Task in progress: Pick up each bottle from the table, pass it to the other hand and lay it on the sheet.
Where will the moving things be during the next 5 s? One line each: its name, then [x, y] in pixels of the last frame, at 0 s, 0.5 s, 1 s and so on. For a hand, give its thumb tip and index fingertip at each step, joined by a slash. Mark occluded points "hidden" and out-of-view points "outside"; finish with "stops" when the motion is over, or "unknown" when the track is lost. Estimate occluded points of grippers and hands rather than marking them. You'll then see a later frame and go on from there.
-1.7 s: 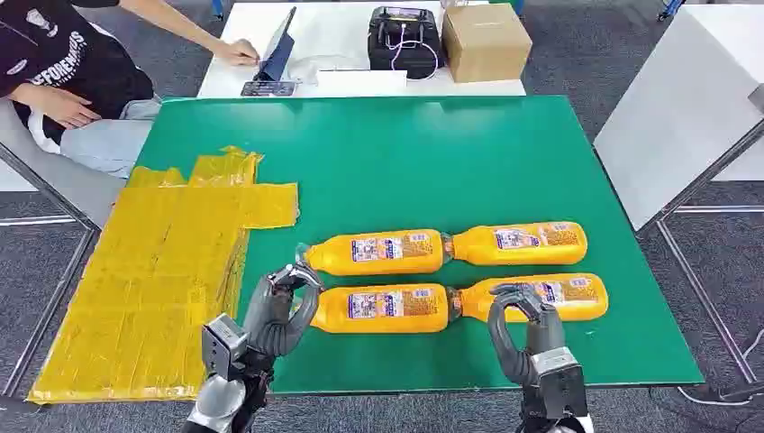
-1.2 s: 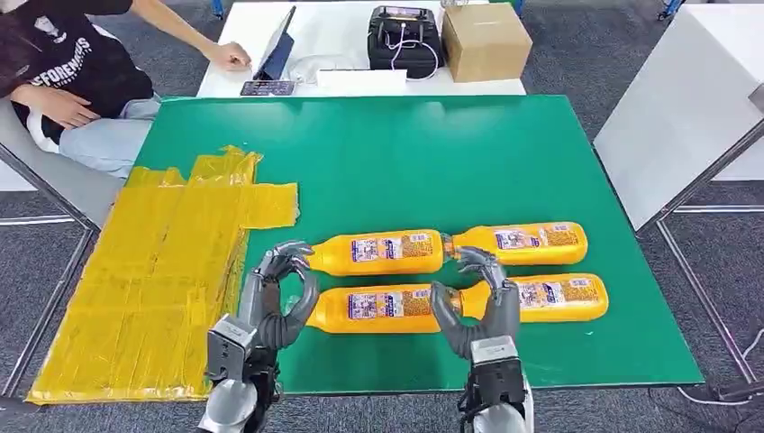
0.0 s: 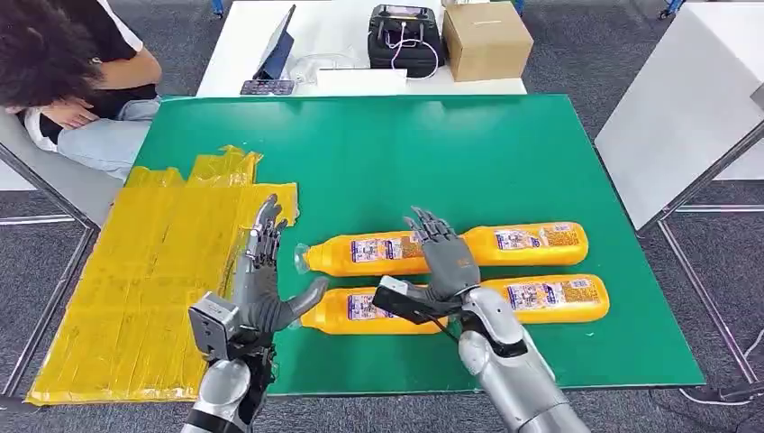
orange bottle: [372, 252] [372, 250] [371, 248] [374, 251] [377, 250] [377, 224] [376, 198] [393, 171] [372, 181] [327, 210] [299, 227]
orange bottle: [514, 244] [514, 244] [514, 244] [516, 245] [519, 245] [523, 246] [527, 247] stops
left robot hand: [325, 280]/[275, 196] [340, 278]/[293, 195] [355, 276]/[312, 193] [368, 276]/[331, 193] [378, 278]/[345, 193] [378, 281]/[344, 197] [378, 284]/[344, 200] [372, 284]/[339, 203] [352, 279]/[322, 206] [340, 277]/[308, 210] [333, 279]/[298, 213]
right robot hand: [400, 272]/[405, 218] [399, 270]/[399, 215] [399, 269]/[394, 212] [407, 268]/[399, 219] [419, 266]/[411, 227] [423, 252]/[420, 206] [427, 237]/[429, 185] [438, 229]/[451, 171] [395, 253]/[419, 194] [350, 282]/[371, 219] [334, 297]/[349, 230]
human hand on the left: [88, 104]/[98, 117] [89, 105]/[98, 117] [90, 105]/[99, 117] [90, 105]/[99, 117] [89, 104]/[98, 117] [89, 102]/[98, 116] [88, 100]/[98, 114] [87, 99]/[98, 113] [84, 98]/[94, 112] [80, 94]/[90, 106] [78, 90]/[89, 100]

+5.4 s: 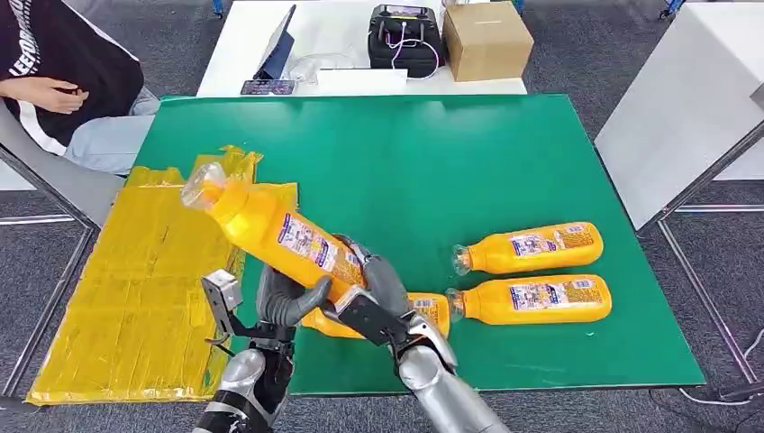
orange bottle: [282, 237] [278, 244] [279, 244] [282, 242] [269, 212] [235, 206] [196, 225] [192, 239] [209, 206] [215, 189] [213, 203]
left robot hand: [327, 281]/[291, 215] [310, 265]/[275, 197] [301, 255]/[266, 194] [305, 248]/[270, 191] [302, 221]/[258, 180] [270, 218]/[240, 183] [224, 240]/[226, 197] [212, 254]/[227, 207] [213, 251]/[224, 203] [214, 245]/[211, 189] [213, 222]/[178, 159]
right robot hand: [323, 306]/[334, 237] [319, 311]/[330, 245] [321, 310]/[332, 244] [321, 308]/[335, 240] [321, 300]/[349, 214] [329, 293]/[370, 194] [343, 290]/[391, 185] [343, 290]/[392, 183] [336, 288]/[381, 182] [328, 297]/[346, 200] [336, 316]/[322, 235]

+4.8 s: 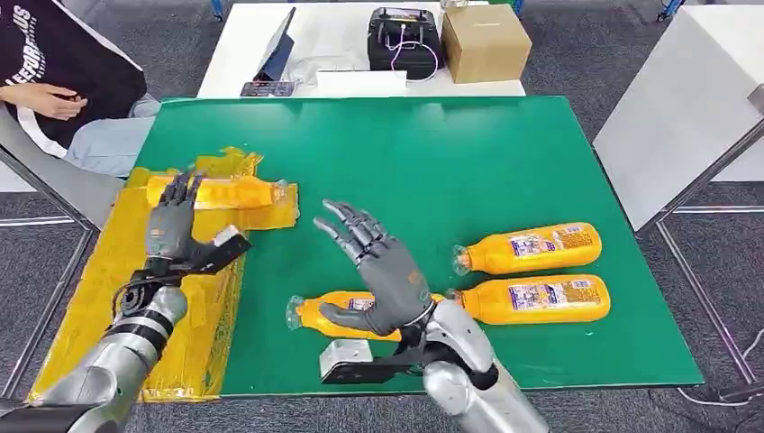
orange bottle: [215, 193] [211, 219] [214, 205] stops
orange bottle: [371, 316] [371, 316] [371, 311] [371, 310] [376, 303] [381, 295] [376, 243] [393, 222] [389, 225] [351, 243] [334, 246]
left robot hand: [215, 240]/[199, 176] [211, 194]/[146, 134] [230, 194]/[161, 132] [254, 191]/[181, 122] [275, 200]/[207, 126] [295, 209]/[232, 129] [316, 222]/[261, 139] [333, 246]/[298, 160] [317, 248]/[305, 174] [323, 248]/[313, 175] [325, 246]/[318, 174]
right robot hand: [321, 309]/[315, 220] [359, 328]/[333, 258] [384, 336]/[362, 269] [396, 346]/[374, 282] [398, 335]/[379, 279] [400, 324]/[384, 275] [392, 285]/[402, 227] [406, 272]/[429, 215] [401, 272]/[425, 216] [368, 288]/[384, 231] [349, 291]/[361, 236]
human hand on the left: [76, 93]/[87, 103] [75, 90]/[86, 98] [74, 90]/[85, 99] [84, 112]/[90, 124] [118, 89]/[127, 100] [153, 65]/[165, 77] [248, 83]/[259, 92] stops
human hand on the right: outside outside outside [105, 91]/[122, 98] [115, 79]/[121, 90] [124, 67]/[119, 81] [129, 81]/[143, 94] [152, 81]/[158, 100] stops

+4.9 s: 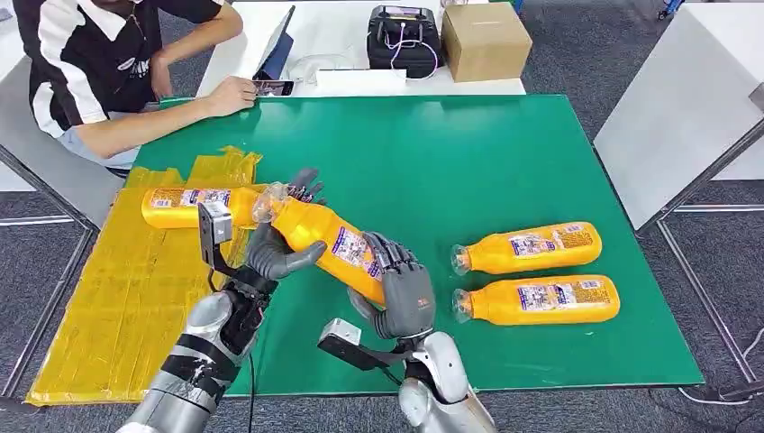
orange bottle: [214, 207] [214, 207] [214, 207] [214, 207] [214, 207] [214, 207] [214, 207] [214, 203] [216, 195] [238, 159] [276, 81]
orange bottle: [334, 245] [331, 250] [313, 232] [296, 213] [278, 195] [245, 204] [212, 213] [208, 222] [225, 231] [230, 232] [228, 252]
left robot hand: [323, 245]/[315, 171] [331, 251]/[331, 185] [322, 234]/[316, 177] [312, 217]/[300, 168] [303, 200]/[285, 159] [275, 220]/[272, 180] [247, 240]/[258, 200] [244, 250]/[262, 209] [260, 253]/[277, 209] [267, 245]/[285, 199] [272, 239]/[288, 189]
right robot hand: [350, 291]/[363, 236] [344, 293]/[356, 236] [342, 293]/[361, 230] [341, 293]/[366, 224] [339, 293]/[371, 219] [372, 288]/[418, 214] [405, 282]/[465, 209] [413, 279]/[475, 205] [405, 278]/[460, 203] [400, 279]/[451, 205] [400, 279]/[451, 205]
human hand on the left: [248, 80]/[260, 89] [250, 81]/[264, 87] [250, 81]/[266, 87] [251, 81]/[268, 87] [252, 81]/[270, 87] [222, 69]/[239, 73] [191, 57]/[208, 58] [185, 85]/[202, 85] [196, 140]/[213, 138] [227, 138]/[221, 165] [245, 89]/[270, 108]

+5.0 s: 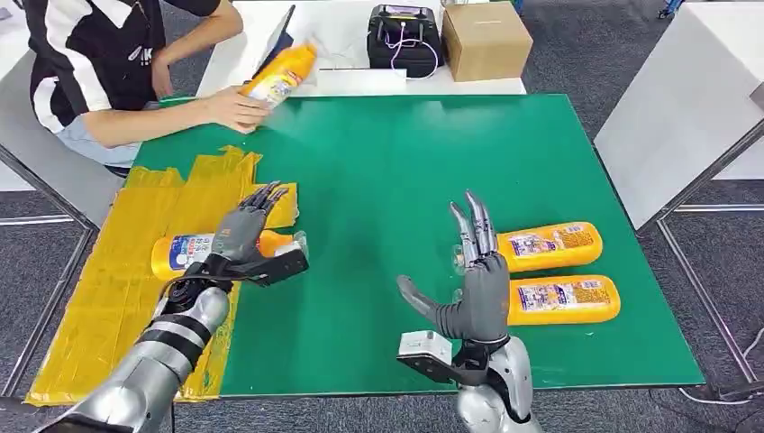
orange bottle: [276, 81] [277, 68] [277, 68] [277, 68] [280, 77] [284, 87] [291, 96] [315, 99] [334, 104] [333, 112] [333, 111]
orange bottle: [228, 252] [229, 254] [247, 207] [265, 160] [250, 131] [226, 107] [207, 84] [206, 67] [216, 62] [265, 94] [265, 96]
orange bottle: [529, 248] [529, 248] [529, 248] [529, 248] [529, 246] [530, 243] [526, 238] [509, 217] [491, 193] [469, 162] [420, 178]
left robot hand: [272, 239]/[288, 189] [283, 236]/[258, 148] [296, 236]/[277, 147] [310, 236]/[297, 145] [320, 235]/[309, 146] [328, 235]/[320, 148] [337, 235]/[329, 151] [342, 240]/[334, 157] [349, 246]/[340, 163] [359, 253]/[351, 170] [359, 257]/[353, 173]
right robot hand: [400, 279]/[451, 205] [450, 287]/[464, 214] [494, 269]/[508, 204] [538, 250]/[552, 195] [550, 247]/[557, 200] [554, 248]/[553, 209] [554, 247]/[547, 213] [534, 237]/[537, 196] [515, 225]/[526, 176] [496, 208]/[506, 156] [445, 221]/[450, 173]
human hand on the left: [245, 89]/[270, 108] [270, 100]/[302, 106] [260, 117]/[276, 137] [250, 133]/[250, 168] [253, 124]/[254, 158] [260, 109]/[265, 138] [258, 95]/[270, 118] [224, 83]/[246, 96] [208, 82]/[238, 90] [248, 103]/[275, 123] [236, 72]/[251, 81]
human hand on the right: [153, 81]/[160, 99] [155, 81]/[161, 99] [155, 81]/[161, 99] [155, 81]/[161, 99] [155, 81]/[161, 99] [155, 81]/[161, 99] [153, 81]/[158, 99] [145, 82]/[143, 99] [138, 85]/[133, 102] [135, 93]/[138, 113] [135, 93]/[138, 112]

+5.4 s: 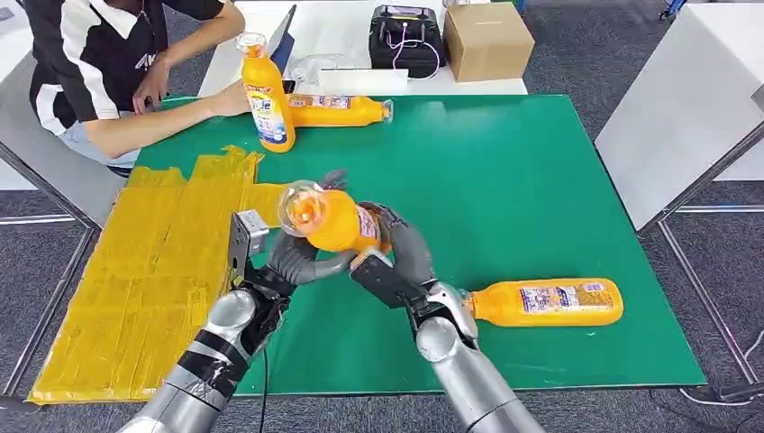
orange bottle: [335, 222] [334, 224] [331, 223] [325, 220] [286, 192] [228, 188] [169, 217] [180, 228] [191, 240] [197, 248] [198, 248]
left robot hand: [355, 255]/[345, 172] [348, 259]/[344, 176] [346, 258]/[337, 180] [351, 248]/[320, 183] [314, 218]/[273, 167] [259, 218]/[236, 158] [202, 236]/[195, 183] [210, 239]/[205, 190] [218, 241]/[214, 197] [225, 239]/[221, 195] [227, 234]/[222, 187]
right robot hand: [362, 256]/[361, 205] [350, 260]/[358, 211] [341, 264]/[356, 215] [335, 269]/[355, 213] [353, 265]/[390, 184] [384, 255]/[439, 168] [406, 230]/[480, 145] [399, 228]/[468, 142] [392, 225]/[456, 138] [389, 226]/[449, 139] [390, 230]/[449, 142]

